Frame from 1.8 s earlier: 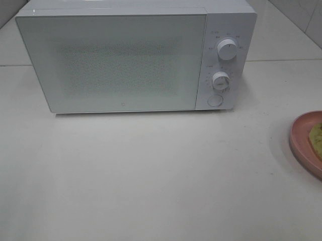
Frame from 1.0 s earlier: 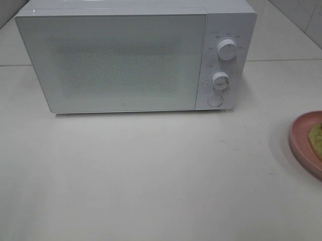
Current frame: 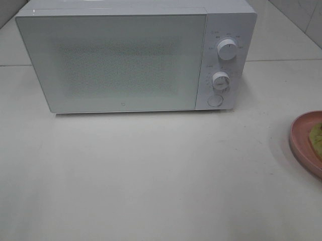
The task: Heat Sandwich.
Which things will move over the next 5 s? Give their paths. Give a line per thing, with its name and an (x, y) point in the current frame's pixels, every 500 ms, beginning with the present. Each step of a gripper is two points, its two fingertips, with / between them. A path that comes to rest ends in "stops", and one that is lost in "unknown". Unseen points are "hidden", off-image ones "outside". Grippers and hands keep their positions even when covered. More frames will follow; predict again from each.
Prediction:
black gripper: outside (303, 75)/(305, 70) (289, 73)/(291, 68) (265, 81)/(269, 77) (243, 94)/(247, 91) (228, 107)/(233, 106) (226, 104)/(230, 105) (233, 106)/(235, 111) (235, 126)/(236, 130) (227, 124)/(228, 129) (217, 111)/(218, 116)

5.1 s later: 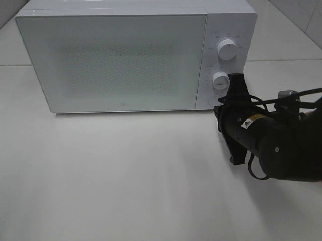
white microwave door: (118, 63) (118, 63) (118, 63) (118, 63) (118, 64) (105, 90) (77, 110) (66, 115) stops
black gripper: (215, 108)/(216, 112) (218, 101)/(219, 105) (214, 100)/(215, 104) (214, 99)/(214, 103) (211, 99)/(212, 103) (210, 98)/(211, 102) (210, 99)/(211, 103) (210, 102)/(211, 106) (211, 112)/(210, 116) (217, 119)/(219, 121) (251, 139)/(261, 139)

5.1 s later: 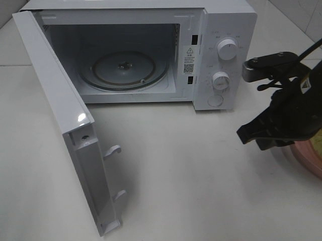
black gripper: (260, 144)/(271, 143) (270, 147)/(284, 143) (280, 150)/(297, 143) (288, 155)/(308, 144) (281, 167)/(308, 149) (287, 167)/(307, 151) (296, 164)/(307, 154) (301, 162)/(306, 156) (311, 160)/(315, 154) (316, 157)/(319, 151) (318, 156)/(321, 150)

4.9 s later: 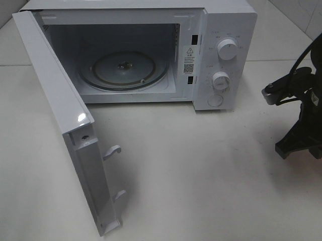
pink plate: hidden hidden hidden (313, 149) (289, 156) (251, 149) (228, 137) (210, 125) (199, 121) (181, 114) (159, 108)
sandwich with lettuce: hidden hidden hidden (317, 131) (294, 137) (252, 132) (225, 121) (204, 109) (193, 106) (176, 100) (155, 95)
black gripper: (317, 156)/(320, 150) (318, 157)/(321, 150) (321, 153)/(321, 145) (321, 152)/(321, 142) (308, 143)/(309, 129) (272, 132)/(271, 119) (251, 120)/(249, 108) (235, 108)/(231, 97) (228, 102)/(224, 90) (210, 95)/(207, 84) (184, 88)/(181, 78)

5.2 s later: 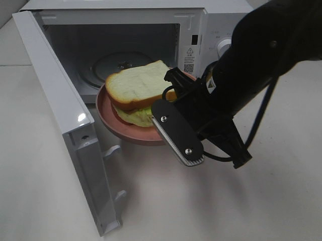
pink plate: (150, 106) (129, 94) (121, 85) (119, 72) (124, 67) (130, 68) stops
sandwich with lettuce: (145, 93) (126, 82) (119, 74) (118, 63) (123, 59) (130, 60) stops
black gripper: (172, 86)/(169, 76) (146, 75)/(144, 65) (132, 64)/(130, 55) (125, 57)/(124, 49) (128, 55)/(127, 47) (134, 56)/(133, 49) (130, 63)/(137, 49) (127, 71)/(139, 46) (138, 81)/(143, 40) (156, 109)/(161, 40) (177, 126)/(199, 45)

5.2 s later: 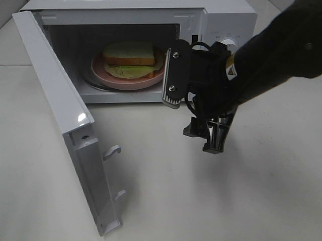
black gripper: (186, 132)/(215, 47) (226, 161)/(269, 68) (284, 181)/(302, 90) (319, 194)/(321, 103) outside outside outside outside outside outside outside

